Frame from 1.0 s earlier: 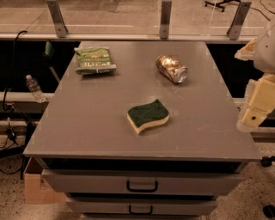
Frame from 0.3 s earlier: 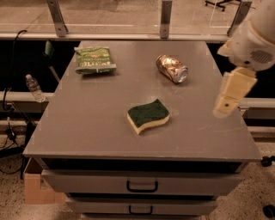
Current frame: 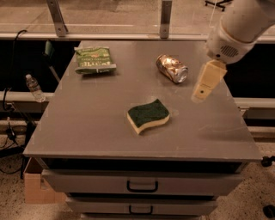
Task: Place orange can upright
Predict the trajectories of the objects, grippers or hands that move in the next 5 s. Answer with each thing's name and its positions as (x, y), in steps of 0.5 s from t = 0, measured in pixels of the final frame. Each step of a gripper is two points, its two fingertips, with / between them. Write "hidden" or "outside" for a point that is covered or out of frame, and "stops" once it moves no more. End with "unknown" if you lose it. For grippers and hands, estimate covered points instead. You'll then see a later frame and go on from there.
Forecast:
orange can: (172, 69) (172, 69) (172, 69) (172, 68) (170, 64) (166, 60) (164, 53) (170, 48) (184, 48) (205, 45) (211, 50)
robot gripper: (196, 100)/(205, 48) (177, 86)/(190, 47) (168, 81)/(182, 49) (164, 78)/(178, 53) (165, 76)/(173, 61) (163, 73)/(171, 59) (163, 66)/(171, 53) (170, 63)/(176, 50) (184, 65)/(189, 51) (202, 64)/(206, 49) (207, 69)/(211, 54)

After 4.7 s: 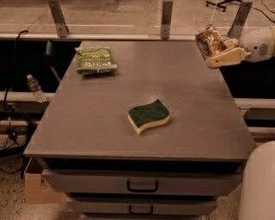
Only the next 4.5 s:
orange can: (211, 45) (210, 53) (209, 61) (207, 68) (205, 74) (208, 76) (210, 77) (212, 78) stops
robot gripper: (208, 64)/(211, 49) (207, 72)/(210, 56) (206, 80)/(209, 63) (205, 87)/(208, 69) (202, 92)/(205, 73) (203, 95)/(207, 76) (203, 97)/(208, 77) (216, 104)/(213, 72) (233, 99)/(225, 62) (254, 84)/(242, 46)

